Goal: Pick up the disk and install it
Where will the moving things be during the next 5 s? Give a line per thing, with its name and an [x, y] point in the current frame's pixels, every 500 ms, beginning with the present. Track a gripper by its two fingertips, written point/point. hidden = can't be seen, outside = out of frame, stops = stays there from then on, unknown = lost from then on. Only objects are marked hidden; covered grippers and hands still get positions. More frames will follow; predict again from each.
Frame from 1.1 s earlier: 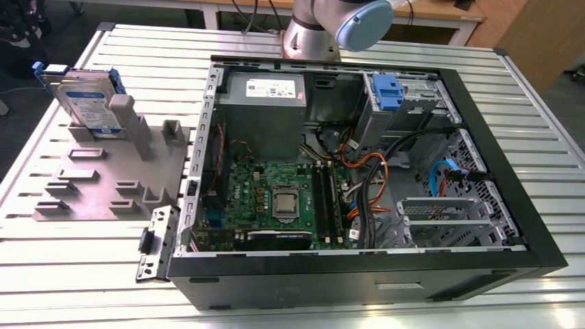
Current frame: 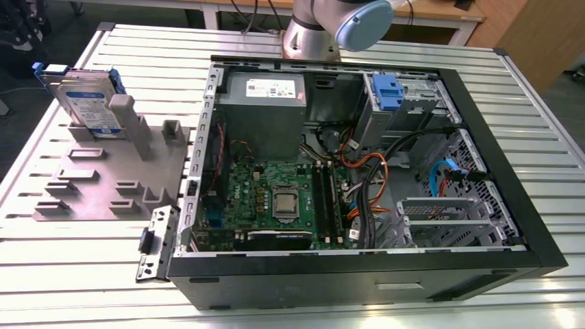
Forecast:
gripper: [46, 62]/[45, 62] [46, 63]/[46, 63] [46, 63]/[46, 63] [46, 63]/[46, 63] [46, 63]/[46, 63] [47, 61]/[45, 65] [49, 59]/[43, 67] [54, 56]/[43, 71] [61, 55]/[44, 75] [64, 59]/[48, 79] [65, 63]/[50, 83]

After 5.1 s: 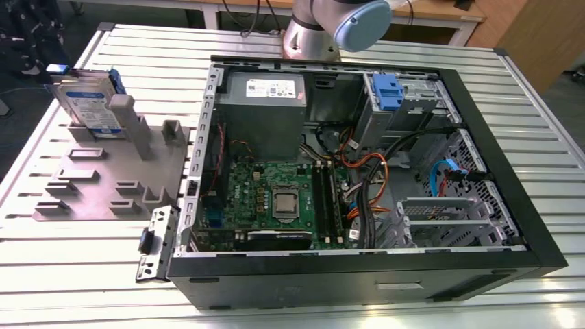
gripper: [66, 63]/[51, 84] [67, 67]/[52, 87] [67, 69]/[54, 89] [69, 71]/[56, 91] [69, 72]/[57, 93] [69, 74]/[58, 92] [70, 75]/[59, 92] [71, 76]/[61, 94] stops

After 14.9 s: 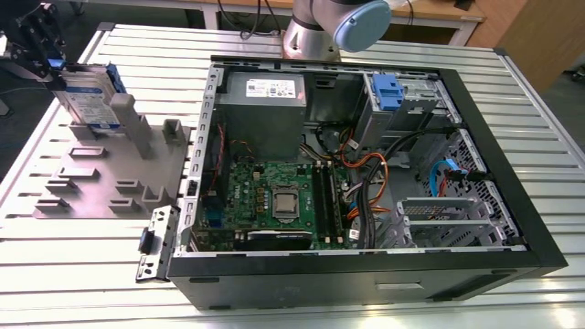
hard disk in blue caddy: [85, 97] [85, 96] [85, 96] [84, 95] [83, 93] [83, 92] [82, 91] [81, 90] [81, 88] stops
gripper: [68, 79]/[62, 90] [68, 78]/[61, 89] [67, 78]/[61, 89] [67, 77]/[60, 88] [66, 75]/[59, 86] [65, 74]/[58, 85] [65, 73]/[58, 84] [64, 72]/[57, 83] [63, 70]/[56, 81] stops

